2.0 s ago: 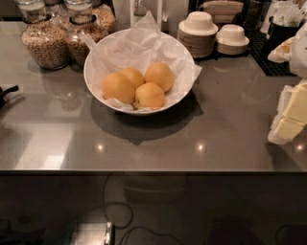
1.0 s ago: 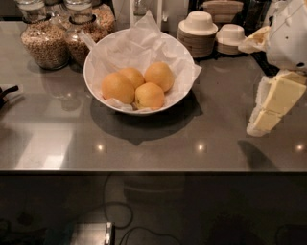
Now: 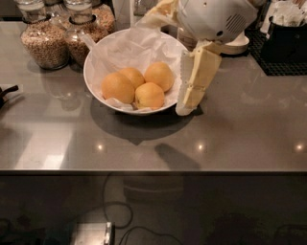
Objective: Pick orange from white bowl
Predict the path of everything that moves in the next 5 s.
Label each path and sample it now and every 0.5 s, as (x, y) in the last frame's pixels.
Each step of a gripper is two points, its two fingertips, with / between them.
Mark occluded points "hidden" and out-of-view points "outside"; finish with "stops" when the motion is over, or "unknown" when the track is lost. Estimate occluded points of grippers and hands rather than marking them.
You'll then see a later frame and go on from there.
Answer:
robot gripper: (181, 112)/(136, 26) (155, 107)/(120, 30) (130, 102)/(105, 33) (120, 86)/(97, 18) (119, 82)/(94, 23) (118, 79)/(91, 29) (117, 82)/(91, 33) (118, 91)/(97, 46) (120, 92)/(100, 49) (121, 93)/(103, 52) (124, 92)/(104, 51)

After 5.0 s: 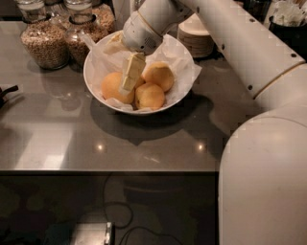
robot gripper: (124, 92)/(104, 51) (122, 99)/(100, 59) (123, 103)/(102, 67) (133, 102)/(112, 64) (139, 97)/(117, 55) (133, 92)/(118, 63) (132, 91)/(118, 65) (136, 95)/(116, 58) (133, 96)/(114, 59) (128, 99)/(110, 63) (124, 101)/(103, 67)

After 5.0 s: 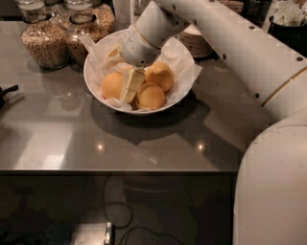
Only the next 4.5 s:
large orange: (117, 88) (117, 88) (116, 88) (116, 87) (119, 85) (132, 76) (145, 67) (148, 63) (144, 63) (141, 63)
robot gripper: (124, 101)/(103, 67) (123, 104)/(104, 70) (122, 106)/(104, 74) (123, 105)/(105, 75) (125, 103)/(107, 75) (135, 95)/(122, 64) (144, 88)/(137, 53) (146, 88)/(137, 44) (142, 96)/(130, 39) (140, 102)/(125, 35)

